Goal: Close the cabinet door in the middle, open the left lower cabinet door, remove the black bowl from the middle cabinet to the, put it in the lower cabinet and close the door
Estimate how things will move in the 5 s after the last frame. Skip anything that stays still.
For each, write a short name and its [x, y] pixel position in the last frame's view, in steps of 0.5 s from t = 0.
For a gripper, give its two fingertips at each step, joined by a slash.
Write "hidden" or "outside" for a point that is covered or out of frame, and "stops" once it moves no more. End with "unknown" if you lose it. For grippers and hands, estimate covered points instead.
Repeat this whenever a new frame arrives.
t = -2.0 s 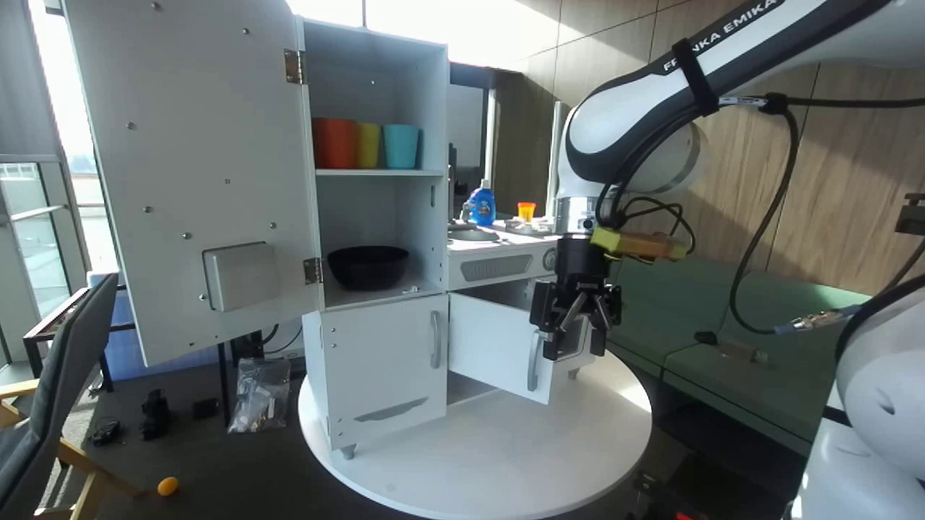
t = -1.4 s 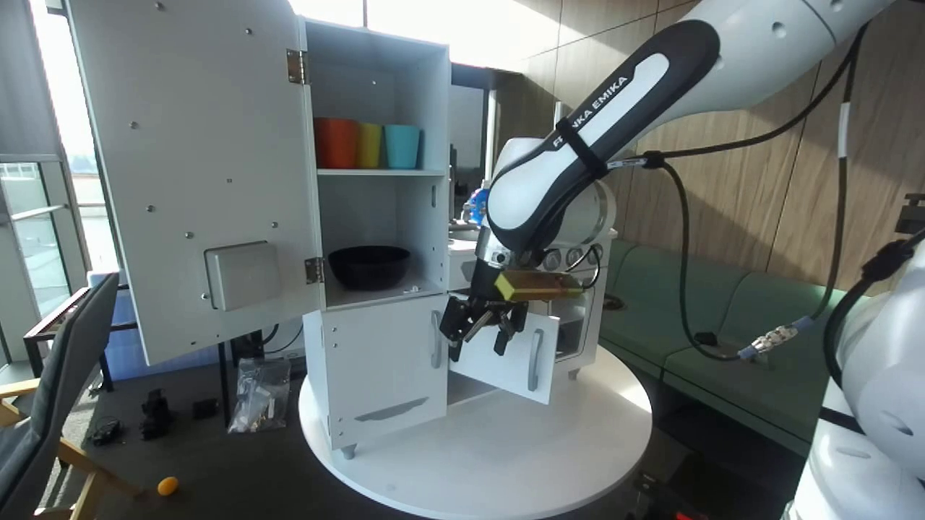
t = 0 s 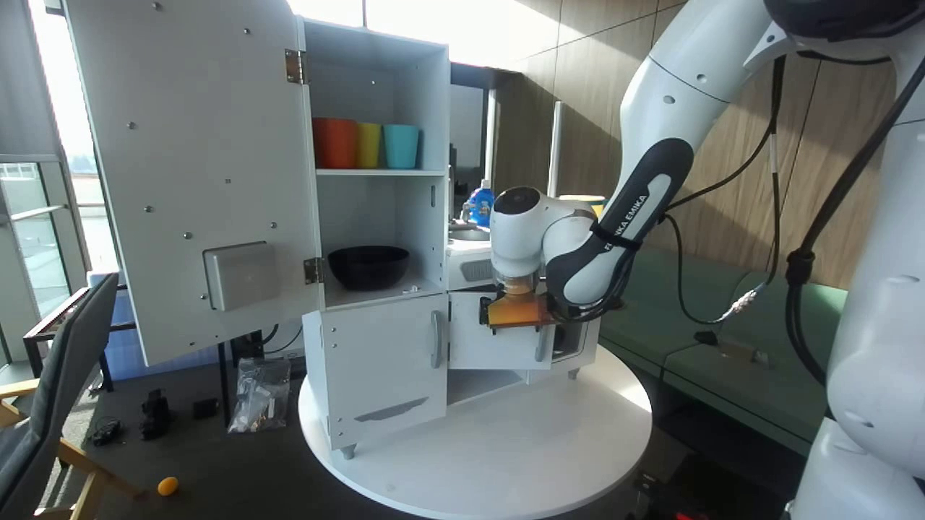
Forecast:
gripper: [534, 327]/[495, 330] [533, 331]/[494, 326] [517, 323]/[480, 314] [510, 324]/[470, 322] [446, 317]/[406, 319] [449, 341]/[411, 352] [457, 328]/[420, 339] [450, 322]/[414, 334] [444, 325]/[410, 339] [437, 333]/[401, 346] [446, 373]/[410, 390]

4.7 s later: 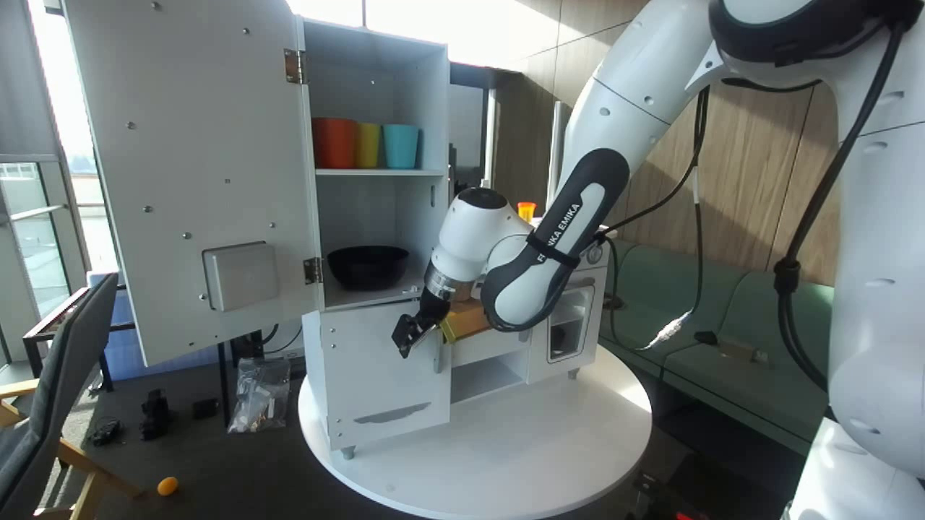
white cabinet door with grey vent: [387, 373] [385, 383] [379, 396] [365, 409] [339, 418] [299, 425] [266, 425] [256, 421] stops
gripper: [439, 341]/[403, 355] [464, 378]/[428, 398] [533, 313]/[500, 335] [511, 284]/[476, 302] [468, 294]/[422, 299] [459, 304]/[407, 297] [423, 308]/[379, 284] [406, 284]/[377, 251] [418, 286]/[394, 254] [407, 269]/[383, 236] [382, 280]/[355, 247]

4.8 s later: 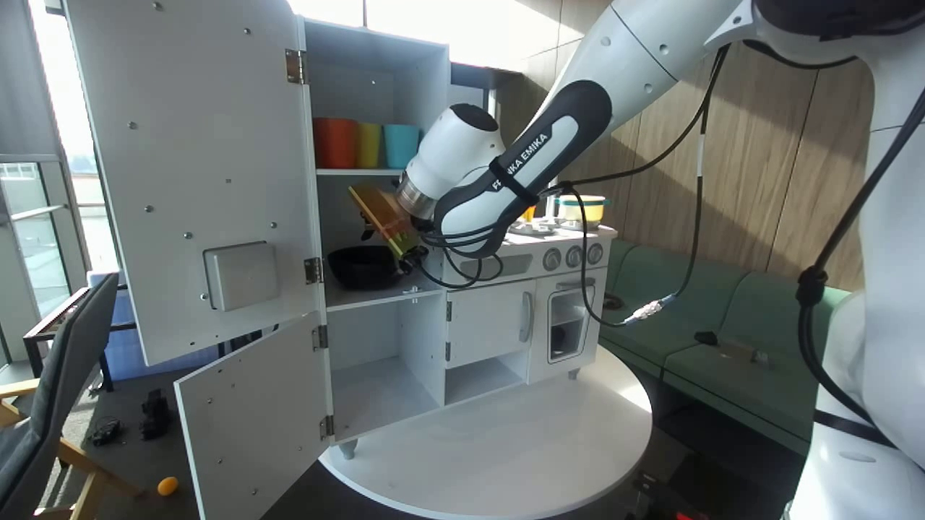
gripper: [391, 273]/[364, 240] [371, 286]/[352, 264] [364, 284]/[360, 280] [366, 285]/[361, 279] [370, 277]/[364, 269] [381, 282]/[359, 256] [393, 283]/[366, 253] [392, 285]/[367, 260] [382, 282]/[373, 273] [380, 279]/[377, 276] [393, 271]/[388, 267]

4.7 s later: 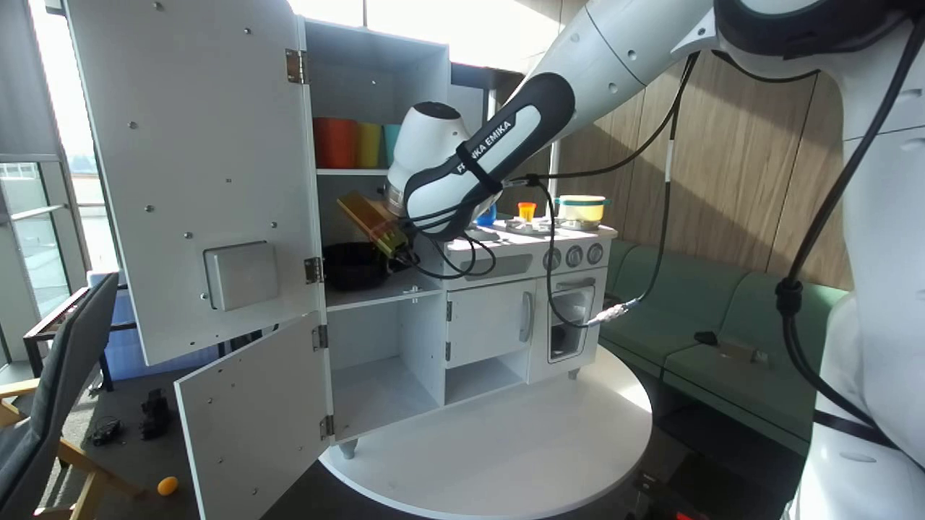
black bowl: [356, 266] [365, 264] [379, 272] [394, 279] [407, 291] [412, 336] [415, 381] [404, 394] [397, 394] [391, 391] [385, 394]
gripper: [384, 275]/[380, 271] [400, 270]/[395, 267] [417, 273]/[411, 270] [441, 273]/[435, 270] [453, 288]/[447, 285] [466, 334]/[459, 332] [473, 377]/[466, 375] [454, 395]/[447, 392] [438, 396]/[433, 393] [425, 397]/[420, 395] [419, 402]/[415, 399]

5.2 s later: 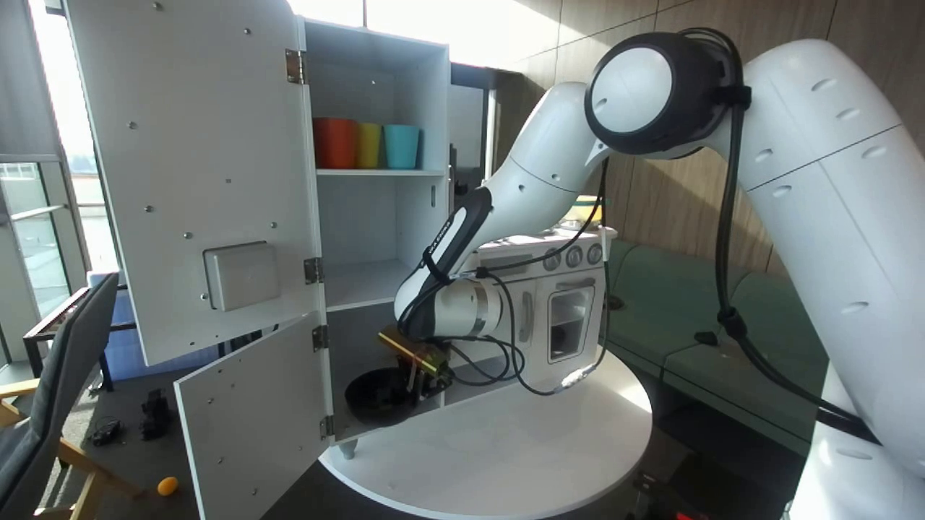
white cabinet door with grey vent: [254, 420] [254, 420] [254, 420] [254, 420] [254, 420] [254, 420] [254, 420] [252, 420] [251, 419] [257, 422] [313, 418]
gripper: [416, 405]/[412, 402] [412, 401]/[401, 394] [429, 387]/[398, 370] [434, 365]/[386, 352] [405, 344]/[343, 334] [349, 376]/[276, 371] [309, 361]/[242, 350] [281, 361]/[219, 346] [266, 366]/[205, 350] [283, 377]/[222, 366] [353, 365]/[294, 366]

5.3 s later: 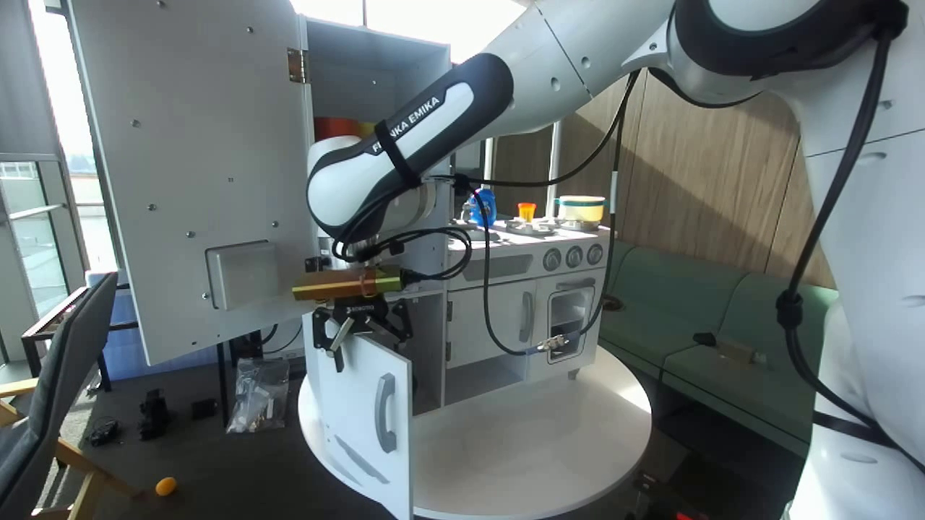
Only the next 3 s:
white cabinet door with grey vent: [361, 412] [374, 399] [387, 386] [390, 379] [389, 374] stops
gripper: [395, 362]/[342, 368] [431, 332]/[385, 349] [430, 320]/[389, 344] [429, 314]/[390, 336] [431, 298]/[393, 318] [464, 202]/[424, 210] [492, 203]/[450, 209]

